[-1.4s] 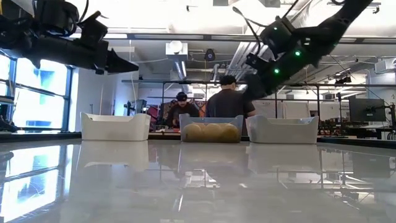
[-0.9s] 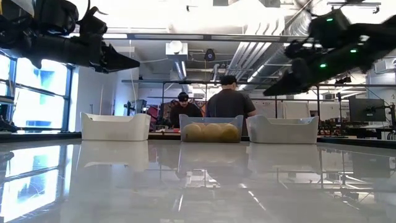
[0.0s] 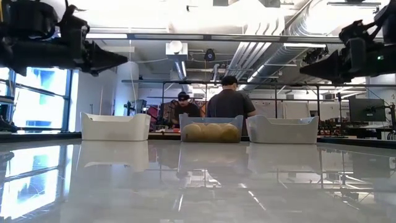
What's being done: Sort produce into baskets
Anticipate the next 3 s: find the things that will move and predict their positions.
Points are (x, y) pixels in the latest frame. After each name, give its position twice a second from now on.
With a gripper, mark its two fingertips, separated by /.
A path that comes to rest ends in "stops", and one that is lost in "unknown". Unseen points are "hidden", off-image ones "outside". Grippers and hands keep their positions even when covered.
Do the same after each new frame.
robot's left gripper: (128, 59)/(128, 59) (108, 53)/(108, 53) (108, 67)/(108, 67) stops

